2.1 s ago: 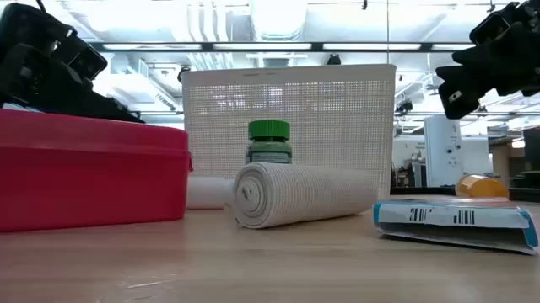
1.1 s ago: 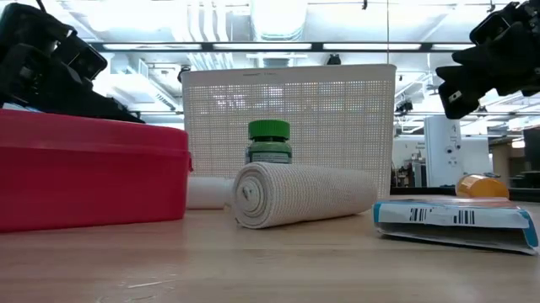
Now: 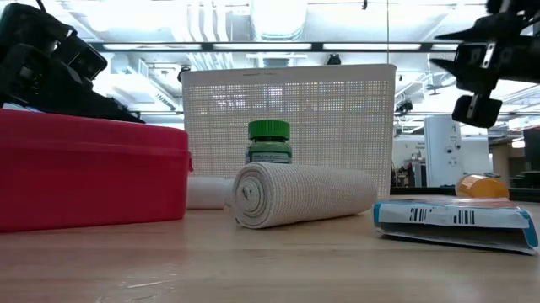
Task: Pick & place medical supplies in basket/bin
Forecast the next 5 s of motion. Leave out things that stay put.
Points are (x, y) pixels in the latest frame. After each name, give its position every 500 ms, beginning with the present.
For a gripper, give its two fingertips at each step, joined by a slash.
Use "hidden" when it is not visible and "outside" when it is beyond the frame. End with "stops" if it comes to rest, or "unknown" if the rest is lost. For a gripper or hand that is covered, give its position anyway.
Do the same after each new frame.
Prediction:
orange pill bottle: (482, 188) (482, 188) (482, 188) (482, 188) (482, 188) (482, 188) (483, 188) (490, 189) (482, 161) (386, 41) hidden
robot's right gripper: (431, 44)/(427, 61) (432, 84)/(436, 97) (468, 40)/(477, 49) (516, 95)/(529, 98) (487, 134)/(519, 137) (468, 156)/(524, 157) (467, 187)/(517, 187) (476, 206)/(514, 203) (469, 183)/(493, 182) (358, 27)/(370, 45) (323, 58)/(336, 65)

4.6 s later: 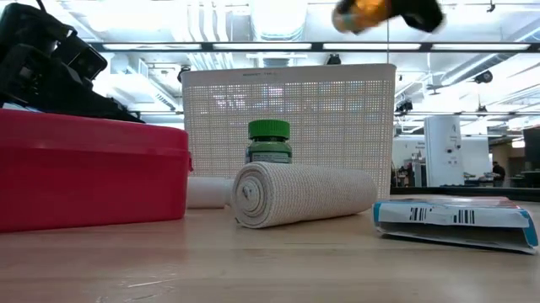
robot's right gripper: (337, 17)/(349, 32) (324, 70)/(340, 78) (355, 40)/(374, 55) (502, 30)/(533, 45) outside outside outside outside outside outside (495, 140)/(522, 156)

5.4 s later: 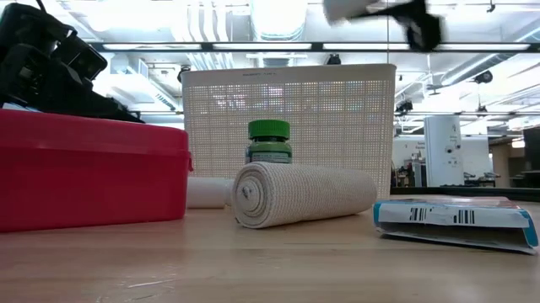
small pink-red item: hidden hidden hidden hidden hidden hidden hidden hidden hidden (378, 16) (343, 47)
robot's right gripper: outside/(343, 17) (308, 53)/(320, 63) (292, 49)/(314, 52) (350, 34)/(371, 53) (483, 45)/(517, 54) outside outside outside outside outside (332, 45)/(338, 50)

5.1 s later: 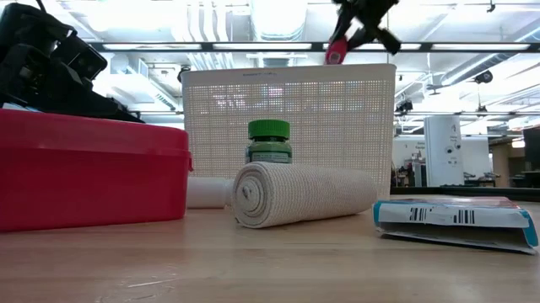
red plastic first aid box: (89, 170) (89, 170) (89, 170) (93, 170) (98, 169) (104, 168) stops
robot's left gripper: (136, 128)/(114, 117) (136, 128)/(114, 117) (137, 127)/(116, 118) (143, 122)/(123, 121) (140, 120)/(135, 89) (149, 26)/outside (138, 47)/(121, 7) (142, 37)/outside (147, 39)/outside (149, 42)/(132, 0) (148, 44)/(132, 2)
robot's right gripper: (327, 56)/(333, 60) (298, 68)/(313, 77) (293, 31)/(314, 48) (359, 21)/(372, 43) (456, 65)/(442, 81) (417, 81)/(414, 97) (305, 83)/(318, 108) (284, 100)/(295, 120) (251, 139)/(268, 145) (255, 161)/(271, 165) (244, 168)/(263, 172)

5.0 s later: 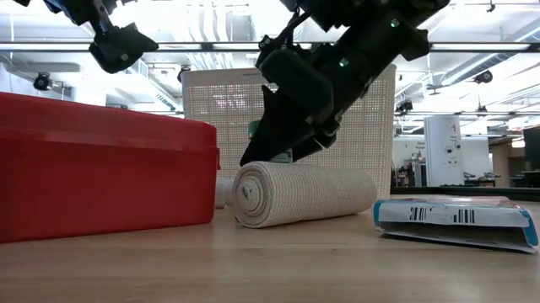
green vitamin bottle: (269, 166) (268, 158) (262, 120) hidden hidden hidden hidden hidden hidden hidden hidden
robot's left gripper: (148, 44)/(132, 2) (143, 58)/(129, 21) (143, 63)/(129, 29) (143, 62)/(128, 28) (139, 59)/(120, 24) (147, 63)/(134, 33) (149, 64)/(138, 35) (148, 85)/(141, 66) (134, 120)/(127, 107) (137, 115)/(130, 100) (137, 115)/(130, 100)
robot's right gripper: (244, 168)/(263, 172) (243, 161)/(263, 170) (239, 109)/(254, 119) (257, 16)/(272, 22) (277, 35)/(299, 39) (325, 5)/(350, 27) (365, 143)/(385, 147) (348, 170)/(353, 168) (319, 196)/(333, 189) (302, 172)/(317, 172) (332, 182)/(347, 177)

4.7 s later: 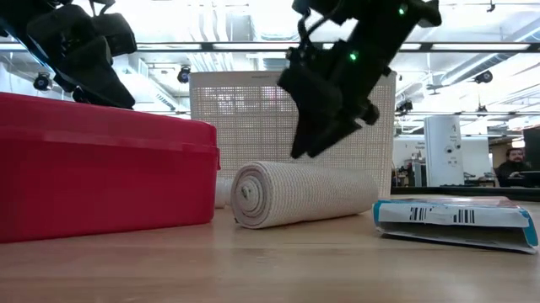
rolled elastic bandage: (303, 194) (303, 194) (301, 186) (294, 183) (288, 195) stops
robot's left gripper: (137, 115)/(130, 100) (137, 115)/(130, 100) (137, 114)/(130, 100) (137, 114)/(131, 100) (137, 114)/(130, 100) (147, 90)/(142, 70) (157, 66)/(153, 38) (171, 80)/(174, 55) (171, 62)/(174, 44) (126, 108)/(122, 95) (75, 143)/(62, 138)
robot's right gripper: (295, 158)/(310, 157) (338, 185)/(352, 178) (339, 193)/(355, 188) (331, 206)/(344, 205) (273, 134)/(276, 135) (281, 45)/(285, 46) (271, 51)/(289, 61) (302, 34)/(313, 43) (326, 55)/(334, 70) (296, 84)/(307, 108) (265, 89)/(280, 113)

